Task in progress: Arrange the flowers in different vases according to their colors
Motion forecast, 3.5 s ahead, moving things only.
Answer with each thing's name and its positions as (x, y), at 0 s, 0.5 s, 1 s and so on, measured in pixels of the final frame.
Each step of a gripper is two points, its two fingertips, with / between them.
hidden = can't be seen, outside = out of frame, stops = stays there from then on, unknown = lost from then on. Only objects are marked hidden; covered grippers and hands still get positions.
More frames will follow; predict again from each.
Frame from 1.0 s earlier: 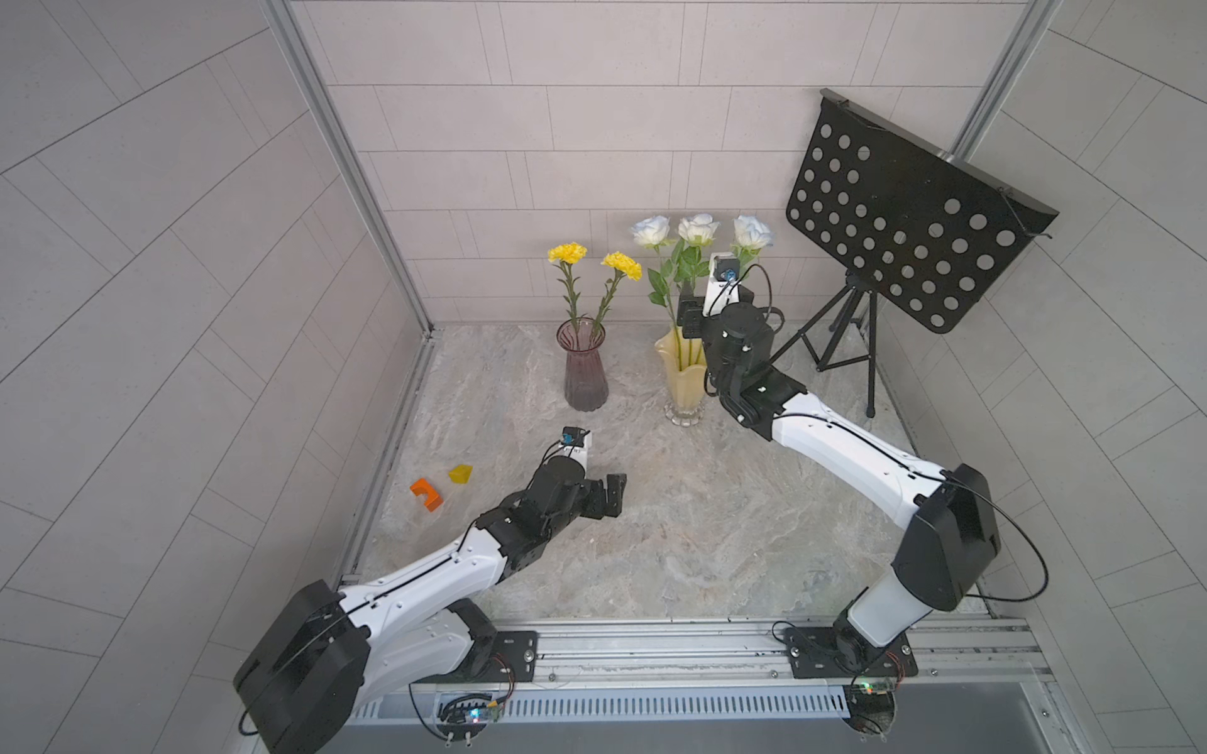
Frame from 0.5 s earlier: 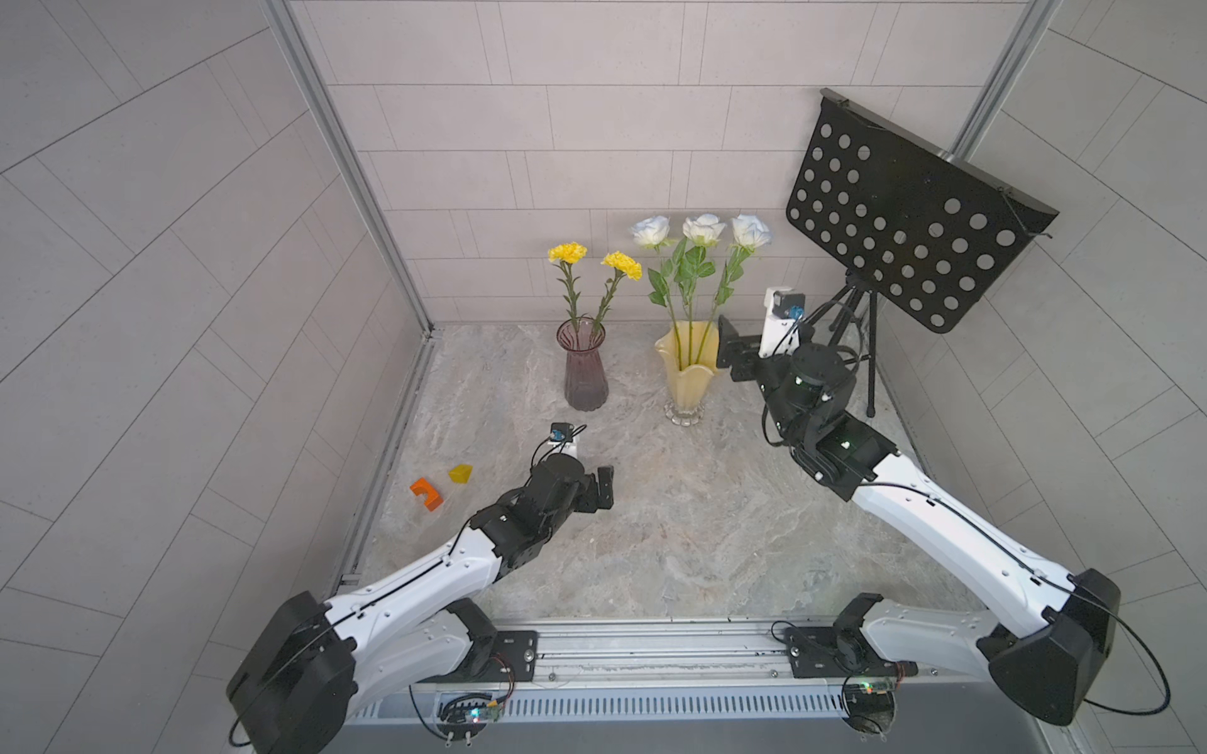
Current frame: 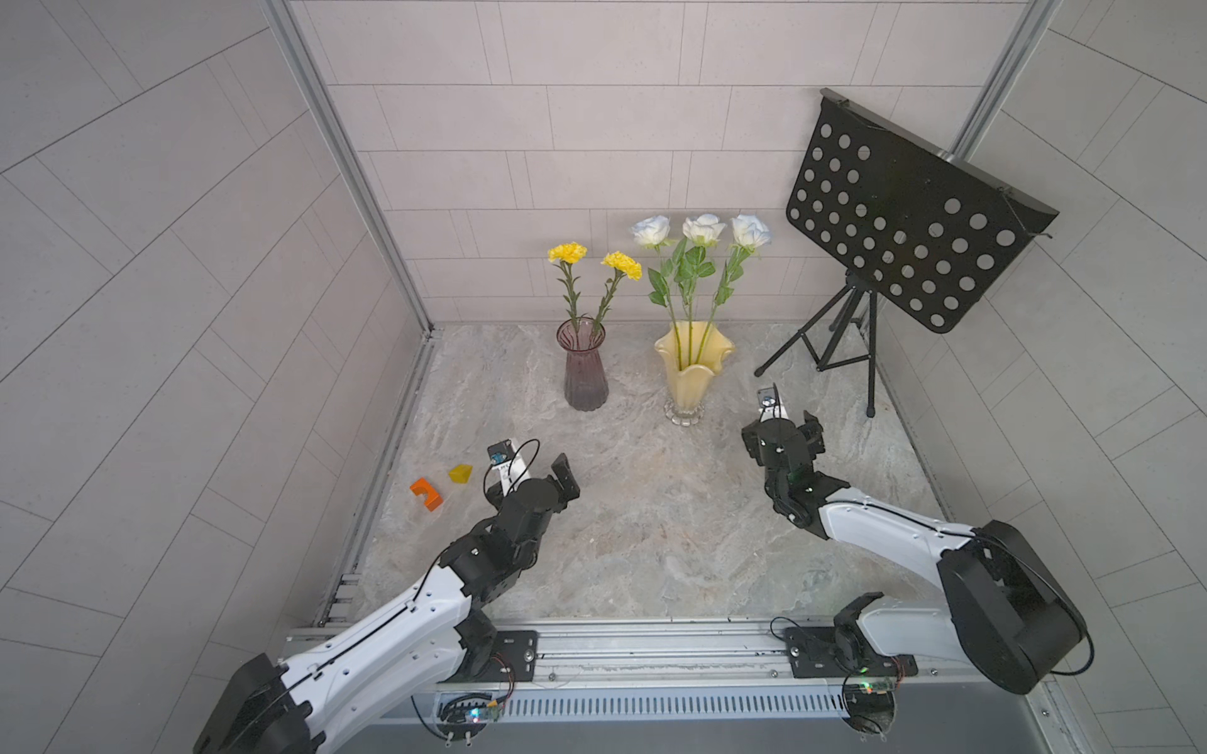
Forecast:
left gripper: (524, 466)/(562, 452) (526, 466)/(565, 452) (528, 466)/(566, 452) (494, 437)/(553, 430) (473, 443)/(532, 443) (465, 439)/(524, 434) (457, 435)/(515, 425) (455, 434)/(513, 422)
right gripper: (749, 428)/(807, 411) (785, 419)/(842, 419) stops

